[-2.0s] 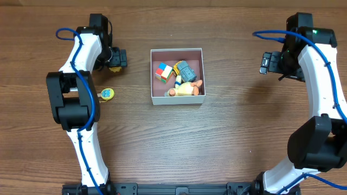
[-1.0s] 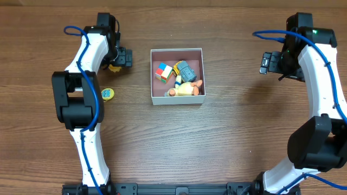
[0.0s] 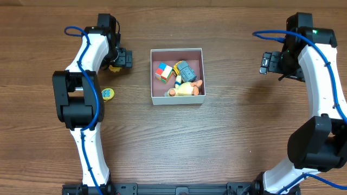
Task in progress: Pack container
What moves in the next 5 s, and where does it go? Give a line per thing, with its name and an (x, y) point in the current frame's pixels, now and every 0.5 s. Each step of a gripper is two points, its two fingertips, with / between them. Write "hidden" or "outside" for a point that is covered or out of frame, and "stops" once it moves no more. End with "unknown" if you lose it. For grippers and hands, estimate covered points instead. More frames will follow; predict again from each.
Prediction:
round yellow toy: (115, 66) (115, 66) (115, 66) (114, 67) (122, 54) (160, 53) (170, 73) (160, 88) stops
left gripper: (102, 65)/(130, 65) (105, 65)/(126, 65) (107, 65)/(123, 65) (107, 66)/(121, 66) (115, 51)/(129, 52) (152, 46)/(167, 51) (159, 50)/(182, 59) (149, 52)/(173, 59) (113, 62)/(140, 61) (95, 98)/(114, 80) (93, 111)/(97, 78)

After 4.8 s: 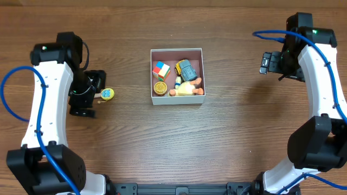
left gripper: (94, 114)/(103, 78) (90, 106)/(89, 77) (91, 107)/(91, 78) (92, 108)/(93, 79) (93, 109)/(95, 80) (94, 111)/(96, 82) (94, 109)/(96, 81) (96, 107)/(98, 80) (97, 102)/(99, 85) (97, 100)/(98, 89) (96, 99)/(98, 93)

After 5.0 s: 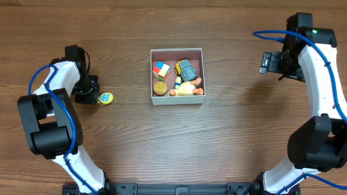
yellow and blue rattle drum: (102, 97) (104, 99) (114, 65) (179, 78) (173, 75) stops
left gripper: (96, 99)/(98, 93) (96, 99)/(98, 93) (104, 64)/(107, 59) (169, 60)/(179, 53) (167, 63)/(179, 56) (112, 76)/(138, 75) (72, 119)/(114, 121) (84, 120)/(124, 124) (96, 113)/(131, 119) (94, 106)/(128, 113) (92, 102)/(126, 109)

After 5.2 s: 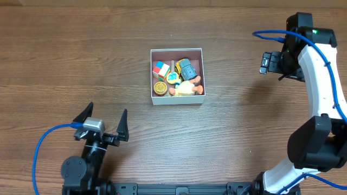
right gripper: (262, 71)/(290, 76) (262, 71)/(290, 76) (262, 71)/(290, 76) (266, 72)/(298, 77) (296, 84)/(338, 87) (270, 95)/(307, 92) (256, 100)/(290, 94) (249, 105)/(279, 97) (244, 107)/(272, 99) (241, 108)/(268, 100) (239, 108)/(265, 102)

